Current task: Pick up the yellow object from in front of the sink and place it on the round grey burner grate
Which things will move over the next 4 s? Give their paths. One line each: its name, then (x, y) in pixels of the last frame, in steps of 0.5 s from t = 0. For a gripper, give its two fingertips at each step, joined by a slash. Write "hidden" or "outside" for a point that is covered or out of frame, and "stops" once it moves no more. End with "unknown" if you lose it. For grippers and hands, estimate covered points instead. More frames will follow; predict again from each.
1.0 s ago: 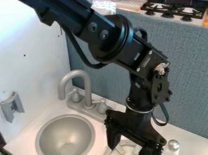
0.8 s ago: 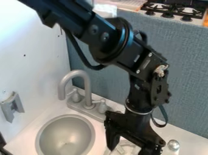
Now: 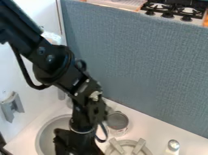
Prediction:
yellow rounded toy: hidden hidden hidden hidden hidden (110, 143) (128, 147) (134, 154) (133, 154)
black robot gripper: outside outside outside outside outside (101, 140)/(121, 149) (118, 145)/(139, 151) (123, 154)/(145, 154) (122, 154)/(144, 154)

